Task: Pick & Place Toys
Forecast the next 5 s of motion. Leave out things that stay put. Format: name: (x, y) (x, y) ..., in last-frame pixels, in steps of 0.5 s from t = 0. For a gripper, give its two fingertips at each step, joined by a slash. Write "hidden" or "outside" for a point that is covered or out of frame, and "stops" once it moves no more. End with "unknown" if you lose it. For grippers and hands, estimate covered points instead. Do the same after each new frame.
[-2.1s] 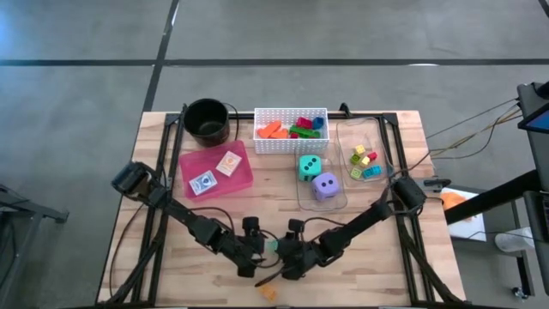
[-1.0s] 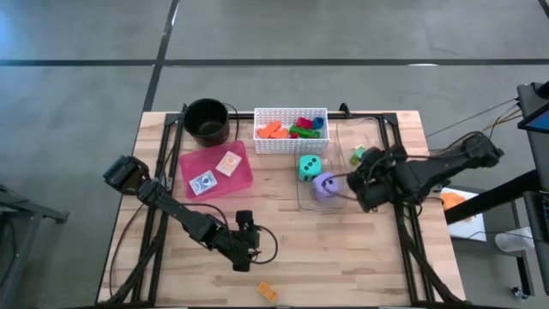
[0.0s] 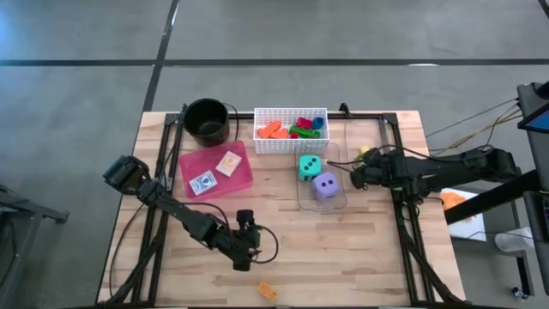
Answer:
orange toy brick: (267, 292) (267, 292) (267, 292) (267, 292) (267, 292) (267, 291) (267, 288) (272, 256) (277, 227) (281, 220) (283, 220)
robot's left gripper: (262, 230)/(261, 251) (263, 230)/(261, 251) (266, 259)/(256, 280) (264, 277)/(252, 297) (270, 281)/(258, 300) (268, 283)/(260, 296) (268, 284)/(263, 293) (268, 250)/(265, 260) (275, 216)/(275, 225) (277, 214)/(277, 223) (279, 214)/(279, 223)
robot's right gripper: (362, 165)/(372, 160) (353, 155)/(365, 148) (325, 169)/(334, 161) (307, 207)/(313, 195) (298, 216)/(304, 203) (291, 221)/(296, 207) (289, 221)/(295, 207) (289, 221)/(295, 207) (290, 224)/(295, 210) (290, 221)/(296, 207) (289, 226)/(293, 211)

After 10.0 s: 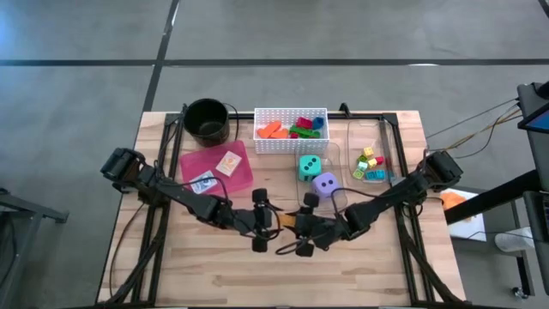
orange toy brick: (287, 221) (305, 205) hidden hidden hidden hidden hidden hidden (345, 141) stops
robot's left gripper: (283, 211)/(284, 229) (281, 197)/(284, 215) (280, 197)/(282, 214) (278, 195)/(281, 212) (277, 199)/(279, 216) stops
robot's right gripper: (283, 224)/(285, 215) (300, 209)/(303, 201) (343, 157)/(350, 150) (359, 151)/(367, 147) (352, 146)/(359, 142) (350, 151)/(357, 146) (350, 141)/(357, 136) (348, 143)/(355, 138) (342, 142)/(349, 138) (345, 147)/(351, 143) (346, 145)/(352, 141)

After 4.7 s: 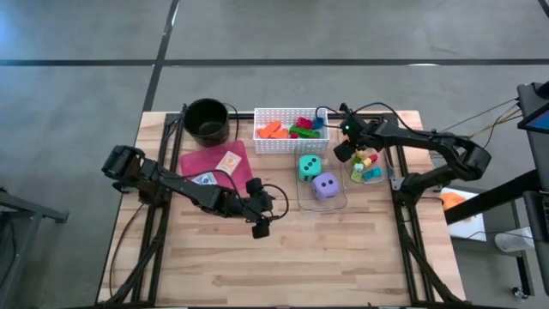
robot's left gripper: (275, 199)/(278, 216) (275, 199)/(278, 216) (275, 199)/(278, 216) (275, 199)/(278, 216) (275, 199)/(278, 216) (275, 199)/(278, 216) (275, 199)/(278, 216) (275, 199)/(278, 216) (262, 186)/(265, 204) (223, 166)/(225, 184) (217, 171)/(218, 187)
robot's right gripper: (346, 146)/(352, 142) (346, 145)/(352, 141) (346, 146)/(353, 142) (343, 146)/(350, 142) (342, 146)/(356, 139) (335, 149)/(348, 139) (321, 190)/(325, 175) (302, 198)/(305, 186) (311, 198)/(311, 197) (342, 185)/(342, 185) (349, 189)/(349, 189)

